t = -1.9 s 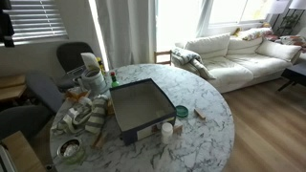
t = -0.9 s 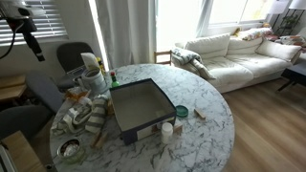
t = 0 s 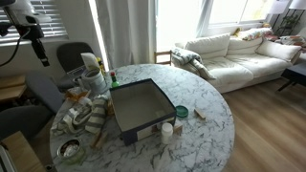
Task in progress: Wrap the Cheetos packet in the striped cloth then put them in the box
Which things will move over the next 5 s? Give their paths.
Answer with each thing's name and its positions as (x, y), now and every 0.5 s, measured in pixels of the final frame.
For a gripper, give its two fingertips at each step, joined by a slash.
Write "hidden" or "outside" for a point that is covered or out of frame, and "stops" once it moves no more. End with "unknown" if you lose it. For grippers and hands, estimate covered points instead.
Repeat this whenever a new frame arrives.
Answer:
gripper: (48, 66)/(47, 60) (60, 87)/(64, 79) (71, 96)/(78, 86) (72, 100)/(82, 90) (74, 101)/(82, 94) (77, 100)/(82, 96) (76, 101)/(83, 94) (79, 99)/(80, 99) (80, 96)/(80, 96) (76, 85)/(76, 85) (69, 86)/(69, 86)

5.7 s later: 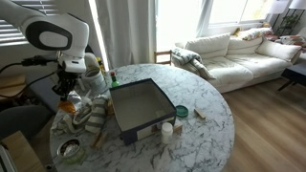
orange Cheetos packet: (69, 103) (71, 107) (74, 106) (75, 103) (71, 98) (73, 100) (75, 106) (76, 109) stops
gripper: (64, 101)/(64, 101) (70, 104)/(71, 104) (83, 100)/(83, 100) (83, 97)/(83, 97) (79, 95)/(79, 95) (74, 100)/(74, 100) (80, 104)/(80, 104) (84, 108)/(85, 107) (77, 112)/(84, 106) (72, 99)/(83, 90) (72, 99)/(82, 90)

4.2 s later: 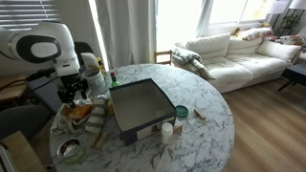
striped cloth: (81, 118) (81, 118) (81, 118) (81, 118) (81, 118) (81, 118) (82, 117) (82, 116) (83, 113) (85, 109) (86, 107)
gripper: (74, 107)/(85, 99) (71, 98)/(81, 90) (72, 99)/(82, 90) (78, 99)/(88, 90) (87, 101)/(94, 92) (92, 105)/(97, 96) (96, 103)/(98, 99) (99, 98)/(99, 98) (95, 91)/(96, 90) (96, 85)/(97, 84) (96, 81)/(96, 81)

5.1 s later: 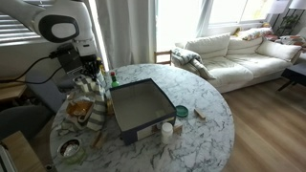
orange Cheetos packet: (79, 106) (78, 107) (76, 109) (74, 111) (71, 115) (70, 118) (73, 114) (77, 110) stops
striped cloth: (86, 107) (82, 106) (77, 109) (72, 110) (67, 111) (66, 113) (75, 114) (81, 113) stops
gripper: (95, 81)/(95, 81) (75, 83)/(76, 83) (55, 90)/(56, 89) (46, 99)/(47, 99) (34, 108)/(35, 108) (34, 113)/(35, 113) (38, 108)/(46, 106) (50, 100)/(64, 96) (65, 104)/(78, 96) (57, 108)/(75, 99) (63, 100)/(82, 93)

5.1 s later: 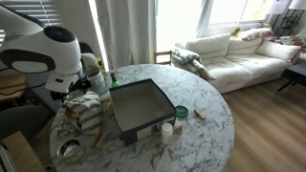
orange Cheetos packet: (78, 109) (78, 110) (78, 111) (79, 110) (77, 98) (75, 88) (69, 78) (71, 53) (86, 49) (103, 67) (120, 88)
striped cloth: (84, 112) (84, 113) (84, 114) (84, 113) (85, 105) (86, 97) (87, 89) (89, 69) (100, 63) (114, 78) (130, 96)
gripper: (64, 101)/(83, 93) (64, 107)/(82, 99) (71, 113)/(81, 107) (80, 110)/(81, 109) (82, 101)/(82, 100) (79, 81)/(80, 81) (75, 73)/(75, 72) (79, 48)/(80, 47) (93, 40)/(93, 40) (116, 55)/(116, 55) (125, 79)/(125, 78)

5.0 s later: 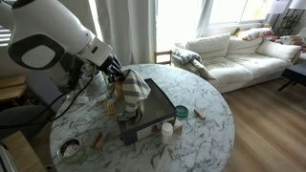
orange Cheetos packet: (120, 88) (122, 98) (126, 102) (131, 112) (135, 116) stops
striped cloth: (130, 96) (130, 102) (135, 105) (139, 111) (140, 114) stops
gripper: (125, 79)/(125, 78) (124, 90)/(124, 90) (130, 91)/(130, 91) (134, 107)/(134, 106) (140, 114)/(140, 107) (146, 109)/(146, 94) (149, 104)/(148, 89) (143, 102)/(144, 90) (131, 96)/(135, 86) (130, 91)/(135, 82) (133, 87)/(137, 78)

